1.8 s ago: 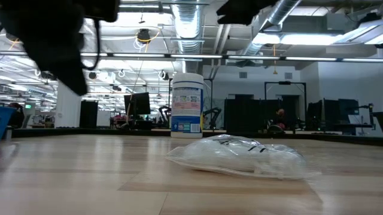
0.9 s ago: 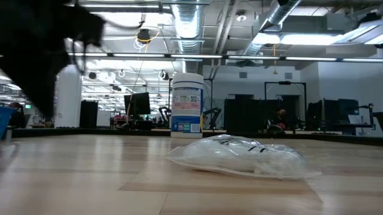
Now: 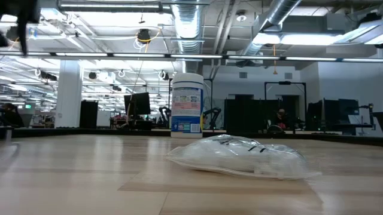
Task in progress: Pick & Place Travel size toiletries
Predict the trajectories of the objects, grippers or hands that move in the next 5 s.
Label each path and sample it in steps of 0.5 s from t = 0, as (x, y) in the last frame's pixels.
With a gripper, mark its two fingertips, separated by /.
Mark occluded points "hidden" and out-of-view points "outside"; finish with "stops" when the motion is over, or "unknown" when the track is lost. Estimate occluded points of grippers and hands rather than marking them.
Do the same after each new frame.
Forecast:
robot's left gripper: outside (46, 5)/(46, 5) (105, 47)/(105, 47) (183, 48)/(183, 48) (209, 39)/(209, 39) (214, 55)/(214, 55) (152, 73)/(152, 73) (138, 122)/(138, 122) (153, 133)/(153, 133) (163, 146)/(163, 146) (163, 167)/(163, 167)
robot's right gripper: outside outside outside outside (286, 40)/(267, 53) (267, 119)/(255, 116) (292, 122)/(269, 123) (274, 112)/(259, 114) (274, 165)/(272, 164) (264, 146)/(264, 146) (321, 154)/(320, 154)

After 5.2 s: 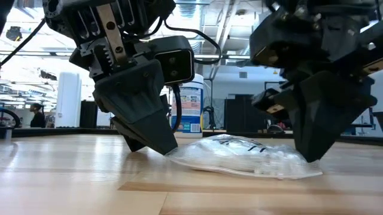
clear plastic bag of white toiletries: (241, 157) (237, 155) (247, 153) (250, 152) (259, 150) (266, 150) (272, 151) (278, 152) (277, 143) (259, 137) (240, 138)
robot's left gripper: (163, 168)/(163, 168) (165, 163)/(165, 163) (182, 128)/(182, 128) (207, 125)/(207, 125) (201, 130)/(201, 130) (197, 175)/(197, 174) (231, 144)/(231, 144) (242, 111)/(242, 111) (238, 152)/(238, 152) (211, 164)/(211, 164) (187, 156)/(187, 156)
robot's right gripper: (305, 163)/(305, 163) (248, 145)/(248, 145) (231, 138)/(231, 138) (250, 121)/(250, 121) (251, 117)/(251, 117) (266, 126)/(266, 126) (271, 142)/(271, 142) (268, 141)/(268, 141) (266, 141)/(266, 141) (265, 140)/(265, 140) (273, 101)/(273, 101)

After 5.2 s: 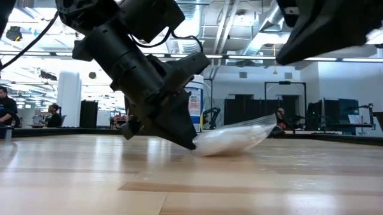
clear plastic bag of white toiletries: (234, 138) (239, 141) (239, 141) (238, 144) (235, 145) (218, 117) (196, 75) (188, 65) (184, 59) (184, 57) (186, 64)
robot's left gripper: (194, 153)/(194, 153) (194, 154)/(194, 154) (195, 154)/(195, 154) (195, 154)/(195, 154) (196, 154)/(196, 154) (200, 142)/(200, 142) (164, 51)/(164, 51) (158, 67)/(161, 58) (180, 72)/(186, 54) (180, 71)/(188, 42) (183, 61)/(189, 29)
robot's right gripper: (273, 65)/(273, 65) (238, 116)/(238, 116) (240, 111)/(239, 110) (275, 146)/(255, 122) (272, 146)/(259, 131) (263, 142)/(263, 141) (223, 70)/(224, 70) (203, 54)/(203, 54) (205, 51)/(205, 51) (203, 50)/(203, 50) (206, 59)/(206, 59)

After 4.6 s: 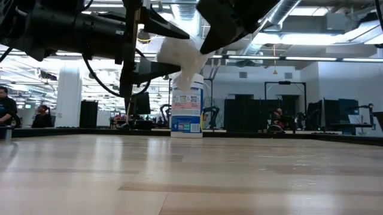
clear plastic bag of white toiletries: (184, 57) (186, 65) (187, 67) (190, 76) (189, 78) (181, 74) (171, 62) (172, 39) (174, 16) (176, 1) (180, 1)
robot's left gripper: (180, 68)/(189, 38) (183, 60)/(189, 28) (183, 59)/(189, 27) (187, 63)/(193, 33) (186, 67)/(191, 51) (188, 61)/(188, 60) (155, 43)/(155, 43) outside outside outside outside
robot's right gripper: (203, 52)/(203, 52) (207, 61)/(207, 61) (206, 61)/(206, 61) (188, 70)/(188, 70) (188, 69)/(188, 69) (188, 62)/(189, 61) (183, 46)/(191, 37) (174, 19)/(185, 11) outside outside outside

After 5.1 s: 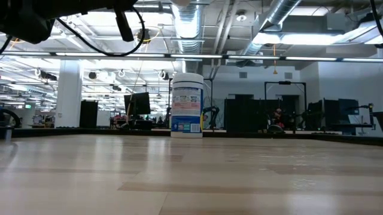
clear plastic bag of white toiletries: (181, 1) (189, 1) hidden (362, 42) hidden hidden hidden hidden hidden hidden hidden

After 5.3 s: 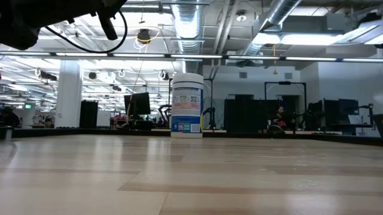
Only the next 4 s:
robot's right gripper: outside outside outside outside (358, 83)/(358, 83) outside outside outside outside

